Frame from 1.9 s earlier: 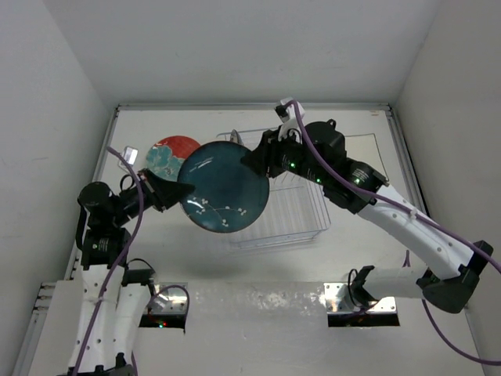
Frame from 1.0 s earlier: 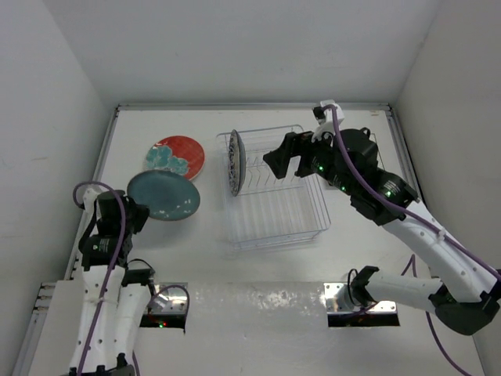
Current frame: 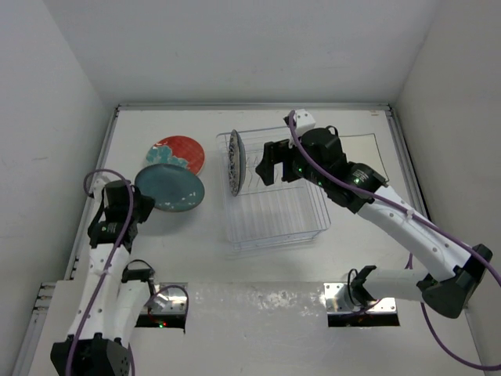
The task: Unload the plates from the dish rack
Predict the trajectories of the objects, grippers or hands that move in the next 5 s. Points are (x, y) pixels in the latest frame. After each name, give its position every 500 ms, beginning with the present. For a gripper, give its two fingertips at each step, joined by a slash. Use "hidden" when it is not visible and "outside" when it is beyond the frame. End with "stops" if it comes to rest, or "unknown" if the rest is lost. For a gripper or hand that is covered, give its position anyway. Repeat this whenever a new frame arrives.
dark teal plate: (169, 187) (164, 163) (170, 161) (174, 159) stops
white plate with blue floral rim: (236, 162) (236, 162) (236, 162) (236, 162) (236, 162) (236, 162) (236, 162) (235, 161) (238, 152) (243, 146) (247, 179)
robot's left gripper: (151, 200)/(152, 198) (149, 174)/(149, 173) (153, 171)/(156, 160) (154, 172)/(165, 149) (147, 177)/(161, 155) (134, 166)/(154, 145) (125, 186)/(151, 170) (127, 185)/(153, 170) (127, 185)/(153, 170) (145, 178)/(170, 167) (186, 181)/(197, 179)
robot's right gripper: (257, 168)/(286, 159) (260, 180)/(287, 170) (263, 185)/(289, 174) (261, 187)/(287, 176) (261, 189)/(287, 179) (243, 175)/(273, 164) (230, 149)/(246, 141) (240, 142)/(241, 141) (239, 132)/(240, 132) (252, 117)/(253, 117) (264, 151)/(265, 151)

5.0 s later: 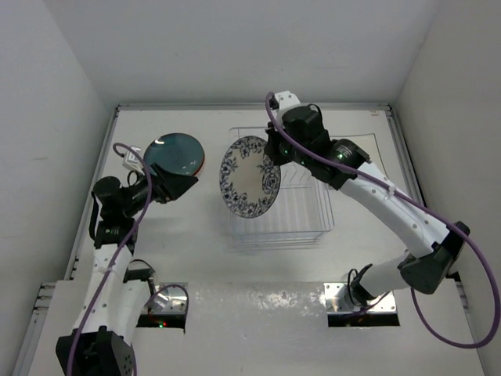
white plate with blue floral rim: (250, 176) (230, 191) (221, 182) (185, 146) (170, 159) (173, 155) (172, 155) (172, 154) (175, 154) stops
robot's left gripper: (185, 181)/(197, 179) (198, 192)/(199, 192) (193, 184)/(193, 183) (159, 160)/(159, 159) (152, 171)/(153, 168) (152, 168)/(157, 155) (150, 169)/(162, 146) (143, 167)/(159, 146) (149, 168)/(167, 149) (137, 172)/(156, 154) (111, 170)/(137, 150)
robot's right gripper: (266, 148)/(267, 148) (239, 161)/(240, 160) (241, 159)/(259, 156) (288, 173)/(316, 169) (300, 202)/(328, 196) (298, 215)/(325, 209) (300, 217)/(326, 210) (305, 219)/(332, 212) (307, 219)/(335, 213) (310, 219)/(338, 212) (335, 204)/(369, 198)

